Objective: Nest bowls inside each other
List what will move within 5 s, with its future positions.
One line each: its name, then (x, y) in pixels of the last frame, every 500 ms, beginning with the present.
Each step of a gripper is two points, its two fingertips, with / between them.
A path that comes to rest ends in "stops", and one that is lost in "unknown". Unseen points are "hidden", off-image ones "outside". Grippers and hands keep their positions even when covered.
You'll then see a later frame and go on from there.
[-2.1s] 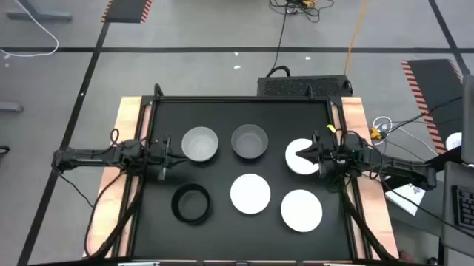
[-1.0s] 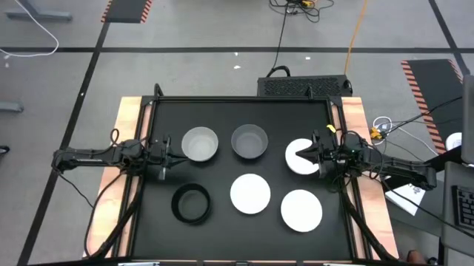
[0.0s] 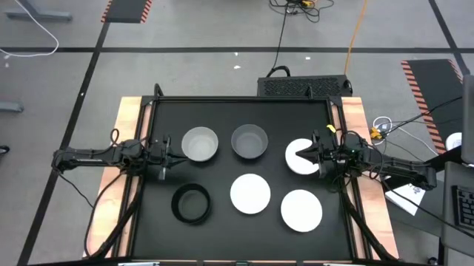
left gripper: (188, 157)/(188, 159) (188, 157)/(188, 159) (188, 157)/(188, 159) (186, 156)/(186, 157) (183, 152)/(183, 154) (181, 149)/(181, 150) (180, 141)/(180, 143) (179, 130)/(180, 135) (179, 127)/(184, 143) stops
right gripper: (295, 154)/(295, 152) (295, 154)/(295, 152) (295, 154)/(295, 152) (296, 153)/(296, 151) (297, 152)/(297, 150) (298, 149)/(298, 148) (302, 143)/(301, 140) (310, 140)/(308, 132) (310, 145)/(312, 132) (308, 147)/(313, 136) (306, 149)/(313, 138)

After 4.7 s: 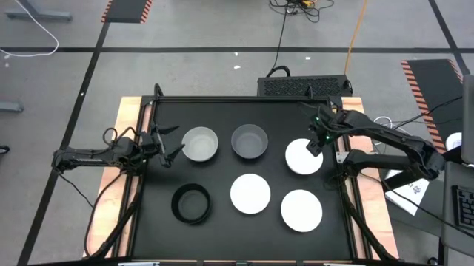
white bowl: (304, 157) (304, 157) (303, 157) (302, 157) (300, 157) (295, 154) (291, 151) (287, 152) (281, 155) (271, 150) (262, 139)
right gripper: (307, 148)/(313, 137) (305, 149)/(313, 139) (306, 148)/(312, 140) (306, 146)/(311, 141) (306, 144)/(309, 141) (301, 140)/(303, 138) (297, 136)/(298, 134) (294, 137)/(294, 135) (288, 140)/(288, 138) (277, 133)/(277, 132) (267, 124)/(268, 122)

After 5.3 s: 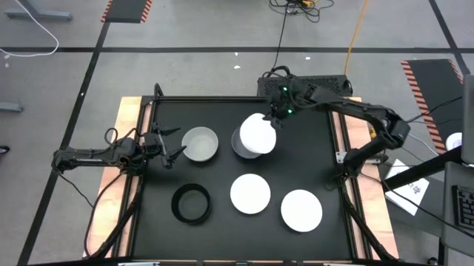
white bowl: (258, 134) (255, 129) (258, 134) (261, 140) (264, 145) stops
dark gray bowl: (250, 141) (250, 141) (254, 143) (258, 145) (263, 147) (262, 146) hidden hidden hidden hidden hidden
right gripper: (262, 119)/(264, 117) (259, 115)/(261, 113) (261, 121)/(263, 118) (263, 127)/(265, 124) (265, 132)/(267, 129) (264, 131)/(265, 128) (264, 132)/(265, 129) (264, 133)/(266, 130) (265, 135)/(266, 131) (265, 136)/(267, 129) (261, 134)/(264, 125)

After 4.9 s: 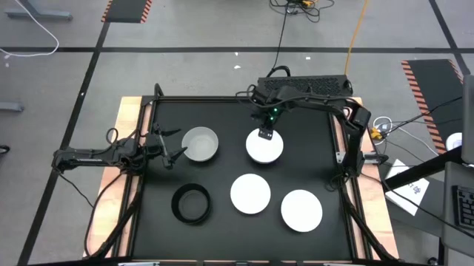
right gripper: (262, 135)/(267, 126) (257, 131)/(252, 122) (256, 125)/(250, 112) (275, 131)/(273, 117) (287, 133)/(287, 128) (298, 138)/(298, 136) (301, 143)/(301, 142) (298, 148)/(298, 146) (296, 154)/(296, 152) (295, 158)/(295, 157) (294, 159)/(294, 157)

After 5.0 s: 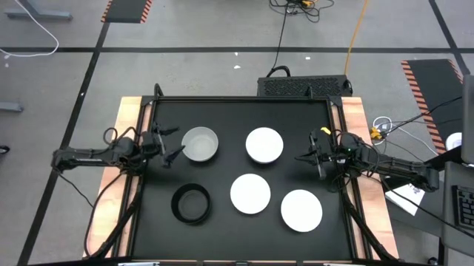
light gray bowl: (200, 144) (200, 144) (200, 144) (200, 144) (200, 144) (200, 144) (200, 144) (200, 144) (200, 141) (207, 137) (222, 132)
left gripper: (180, 127)/(185, 146) (185, 120)/(196, 135) (197, 128)/(205, 141) (194, 134)/(205, 141) (190, 142)/(204, 144) (187, 149)/(200, 146) (186, 154)/(198, 147) (188, 155)/(197, 149) (191, 153)/(194, 151) (199, 151)/(201, 149) (215, 146)/(217, 145)

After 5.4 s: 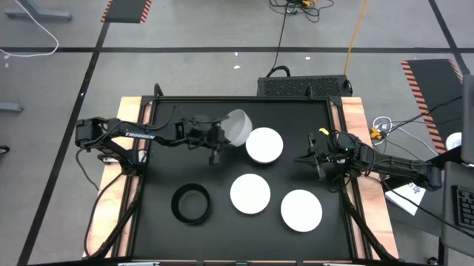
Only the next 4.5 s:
white bowl: (264, 145) (264, 145) (264, 145) (264, 145) (264, 145) (261, 143) (257, 141) (253, 140) hidden hidden
light gray bowl: (235, 128) (229, 123) (223, 117) (235, 121) (255, 119) (257, 124) (255, 130) (253, 136) stops
left gripper: (228, 143)/(230, 141) (224, 142)/(225, 140) (220, 141)/(220, 139) (230, 144)/(231, 141) (252, 139)/(253, 137) (253, 142)/(255, 140) (249, 147)/(251, 145) (245, 151)/(247, 149) (242, 151)/(245, 149) (240, 152)/(245, 148)

